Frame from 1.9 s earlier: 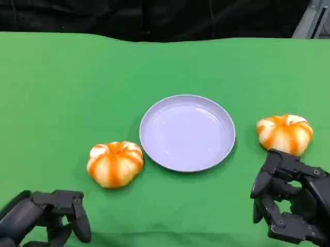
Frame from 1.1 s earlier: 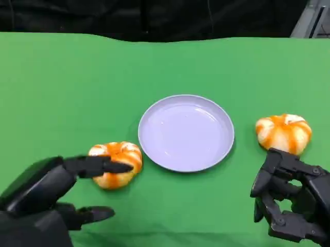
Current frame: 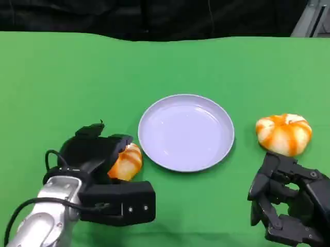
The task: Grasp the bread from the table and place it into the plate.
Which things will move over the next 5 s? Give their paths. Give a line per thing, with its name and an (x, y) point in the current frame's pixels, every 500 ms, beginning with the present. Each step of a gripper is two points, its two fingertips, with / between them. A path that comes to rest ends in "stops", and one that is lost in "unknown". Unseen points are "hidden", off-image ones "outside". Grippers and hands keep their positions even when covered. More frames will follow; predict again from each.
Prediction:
orange-striped bread bun: (115, 165) (115, 165) (115, 165) (115, 165) (115, 165) (115, 165) (115, 164) (115, 164) (113, 163) (105, 161) (100, 159)
left gripper: (118, 181)/(132, 138) (119, 180)/(133, 137) (117, 179)/(130, 138) (117, 180)/(130, 139) (117, 180)/(129, 139) (117, 179)/(128, 139) (124, 174)/(134, 138) (133, 167)/(142, 136) (137, 162)/(147, 134) (130, 160)/(136, 146) (126, 159)/(129, 152)

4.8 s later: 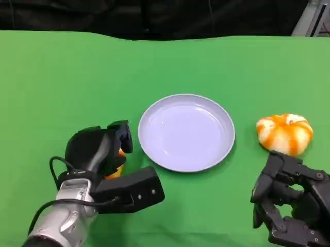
orange-striped bread bun: (100, 160) (101, 157) (103, 144) (111, 126) (129, 119) (152, 109) (162, 118) (186, 145) stops
left gripper: (125, 159)/(129, 152) (127, 157)/(130, 150) (128, 139)/(133, 134) (135, 117)/(142, 114) (156, 116)/(162, 110) (181, 116)/(186, 105) (190, 130)/(197, 117) (192, 147)/(208, 122) (181, 150)/(207, 99) (136, 166)/(147, 145) (91, 182)/(87, 190)
right gripper: (261, 203)/(256, 227) (261, 203)/(255, 228) (260, 203)/(255, 228) (260, 203)/(255, 228) (259, 204)/(253, 228) (256, 205)/(250, 230) (254, 206)/(247, 230) (253, 206)/(246, 230) (253, 206)/(246, 230) (255, 202)/(249, 226) (257, 197)/(252, 223)

